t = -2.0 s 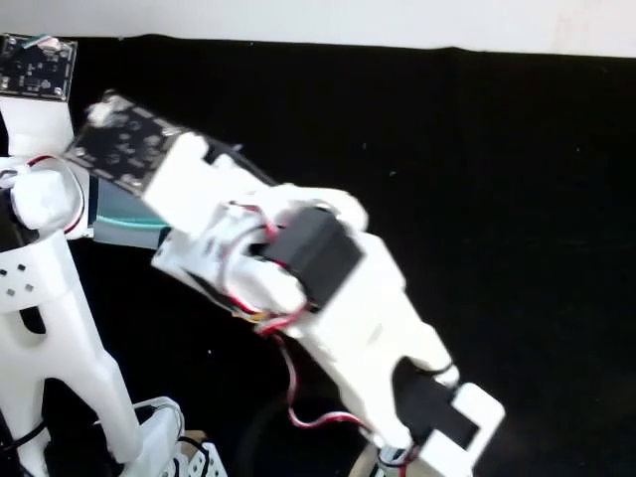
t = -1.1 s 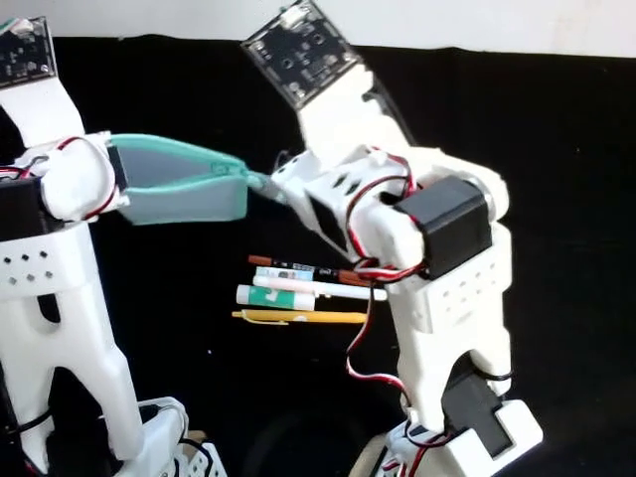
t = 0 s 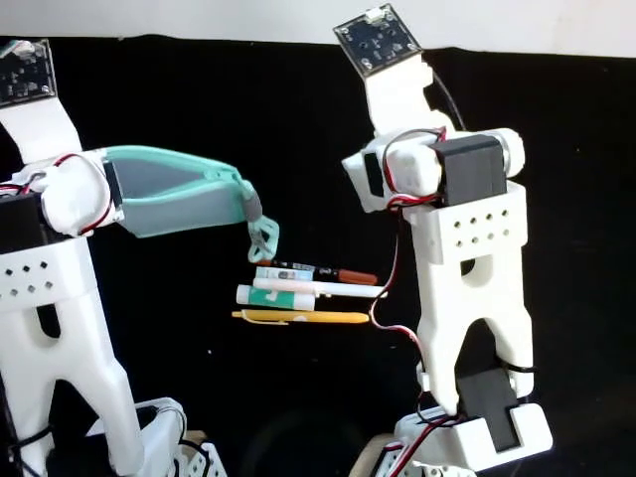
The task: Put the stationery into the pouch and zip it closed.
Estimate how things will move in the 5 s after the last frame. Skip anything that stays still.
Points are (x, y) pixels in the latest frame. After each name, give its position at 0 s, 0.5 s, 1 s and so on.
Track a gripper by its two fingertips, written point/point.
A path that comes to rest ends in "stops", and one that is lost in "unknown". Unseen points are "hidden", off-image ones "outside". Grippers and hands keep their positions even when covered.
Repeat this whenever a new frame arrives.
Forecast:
mesh pouch with teal zipper: (177, 191) (176, 209) (165, 212) (166, 201) (167, 191) (167, 179) (160, 178) (154, 180) stops
left gripper: (121, 189)/(124, 199) (133, 190)/(134, 200) (130, 185)/(132, 195) (133, 172)/(136, 182) (135, 160)/(140, 169) (137, 151)/(142, 160) (129, 146)/(133, 156) (122, 145)/(126, 155) (119, 144)/(123, 154) (116, 144)/(121, 153) (109, 145)/(114, 154)
right gripper: (359, 188)/(369, 205) (359, 188)/(369, 205) (359, 188)/(369, 205) (357, 195)/(367, 211) (356, 202)/(366, 218) (337, 209)/(348, 225) (329, 212)/(341, 229) (293, 224)/(305, 242) (234, 245)/(245, 264) (183, 263)/(195, 284) (156, 234)/(178, 278)

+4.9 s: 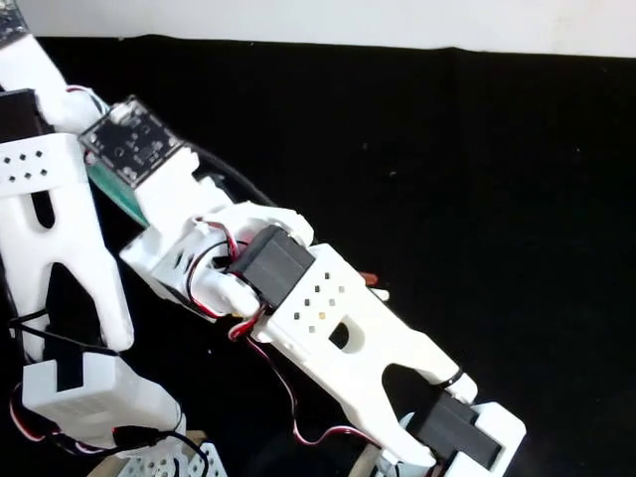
mesh pouch with teal zipper: (151, 179) (144, 176) (140, 173) (145, 169) (145, 165) (140, 157) (131, 167) (136, 172) (141, 176) stops
left gripper: (109, 145)/(114, 154) (107, 145)/(112, 154) (105, 145)/(110, 154) (107, 143)/(111, 152) (119, 141)/(116, 157) (117, 141)/(111, 166) (112, 159)/(101, 180) (103, 155)/(92, 178) (94, 151)/(82, 176) (91, 146)/(79, 171) (96, 138)/(84, 161)
right gripper: (157, 237)/(179, 280) (150, 220)/(175, 268) (145, 205)/(173, 255) (154, 203)/(178, 239) (174, 210)/(184, 225) (172, 210)/(182, 223) (181, 215)/(189, 227) (185, 218)/(193, 230) (190, 222)/(197, 234) stops

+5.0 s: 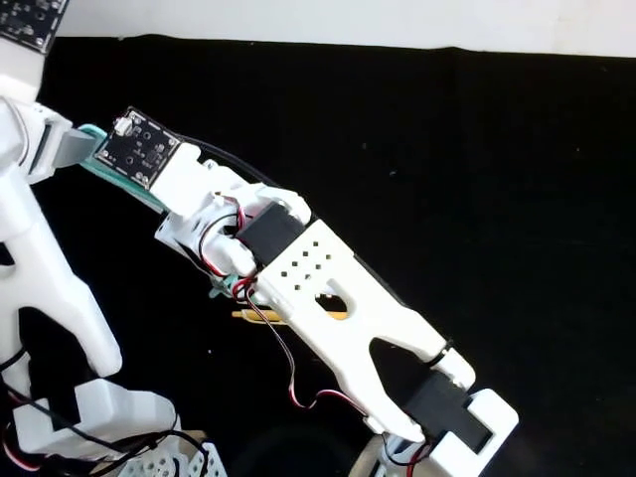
mesh pouch with teal zipper: (145, 177) (143, 169) (141, 162) (139, 152) (152, 135) (197, 126) (197, 132) (195, 154) (186, 170) (179, 175) (179, 175)
left gripper: (96, 138)/(84, 161) (95, 140)/(87, 158) (94, 141)/(89, 155) (92, 140)/(90, 150) (98, 131)/(98, 141) (142, 119)/(145, 129) (139, 123)/(144, 133) (138, 136)/(143, 146) (135, 145)/(140, 155) stops
right gripper: (193, 225)/(200, 236) (186, 211)/(199, 233) (179, 198)/(198, 229) (187, 178)/(211, 219) (252, 148)/(272, 193) (290, 178)/(304, 199) (298, 186)/(311, 205) (301, 195)/(314, 214) (301, 196)/(314, 214) (299, 205)/(312, 223) (280, 229)/(292, 246)

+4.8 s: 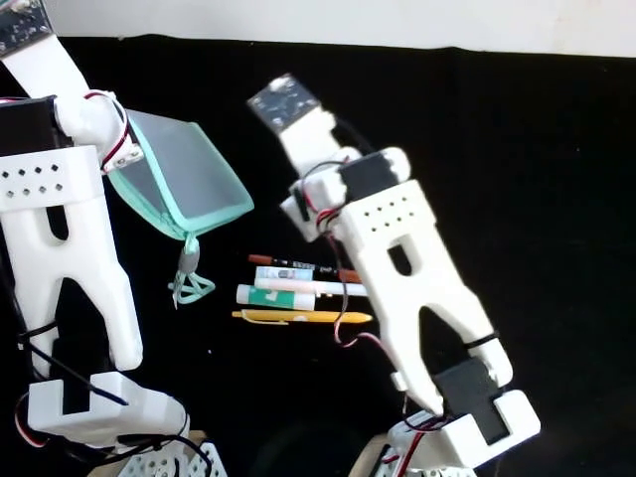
mesh pouch with teal zipper: (179, 175) (179, 175) (179, 175) (179, 175) (179, 174) (179, 172) (180, 165) (196, 163) (190, 164) (177, 164) (166, 165)
left gripper: (133, 147)/(138, 157) (133, 147)/(138, 157) (133, 147)/(138, 157) (133, 147)/(138, 157) (133, 147)/(138, 157) (134, 146)/(138, 157) (138, 143)/(138, 154) (159, 132)/(148, 148) (146, 126)/(134, 146) (123, 122)/(113, 144) (102, 115)/(93, 143)
right gripper: (296, 220)/(309, 236) (255, 242)/(267, 261) (214, 265)/(225, 285) (181, 270)/(198, 297) (160, 249)/(193, 289) (149, 227)/(191, 278) (174, 203)/(204, 250) (208, 209)/(223, 232) (212, 208)/(222, 223) (208, 204)/(216, 217) (204, 201)/(210, 211)

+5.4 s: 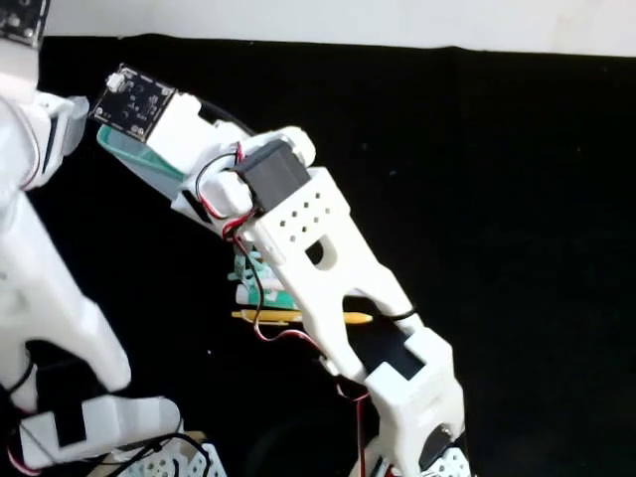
mesh pouch with teal zipper: (163, 163) (164, 164) (172, 162) (176, 159) (176, 159) (173, 162) (168, 160) (164, 159) (167, 166) (170, 167) (182, 141)
left gripper: (88, 102)/(79, 142) (116, 125)/(105, 157) (129, 125)/(116, 152) (137, 118)/(123, 140) (139, 124)/(127, 144) (132, 136)/(124, 149) (124, 142)/(118, 151) (120, 141)/(114, 151) (121, 142)/(116, 152) (118, 143)/(114, 153) (129, 128)/(128, 138)
right gripper: (202, 200)/(208, 211) (201, 200)/(207, 211) (202, 197)/(208, 208) (205, 193)/(211, 204) (205, 193)/(211, 204) (202, 195)/(208, 206) (197, 194)/(204, 206) (199, 195)/(209, 209) (217, 196)/(231, 216) (234, 185)/(249, 213) (248, 172)/(266, 207)

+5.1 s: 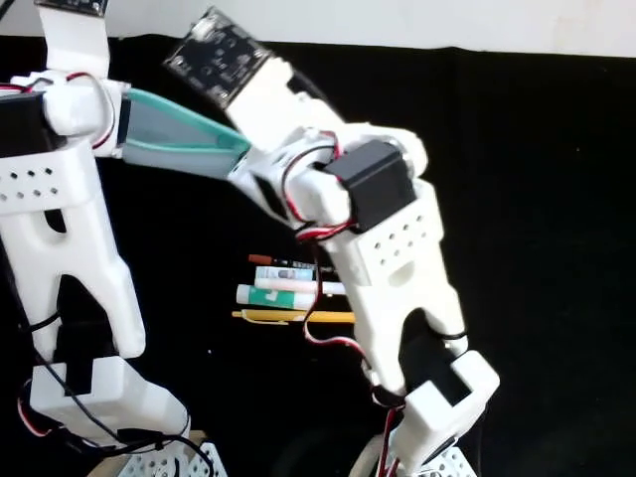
mesh pouch with teal zipper: (185, 136) (185, 108) (229, 117) (234, 131) (238, 137) (240, 138) (243, 139) (244, 140) (247, 143) (250, 146) (250, 147)
left gripper: (131, 125)/(130, 135) (127, 107)/(130, 117) (176, 112)/(181, 122) (181, 124)/(184, 134) (185, 129)/(187, 139) (186, 130)/(188, 140) (190, 131)/(191, 141) (191, 132)/(192, 142) (195, 135)/(196, 145) (200, 138)/(200, 148) (201, 139)/(201, 149)
right gripper: (250, 170)/(269, 206) (300, 150)/(320, 183) (304, 173)/(321, 194) (306, 191)/(321, 210) (306, 196)/(321, 215) (306, 216)/(321, 235) (305, 293)/(320, 313) (303, 306)/(319, 327) (294, 293)/(304, 320) (285, 281)/(288, 313) (278, 274)/(279, 307)

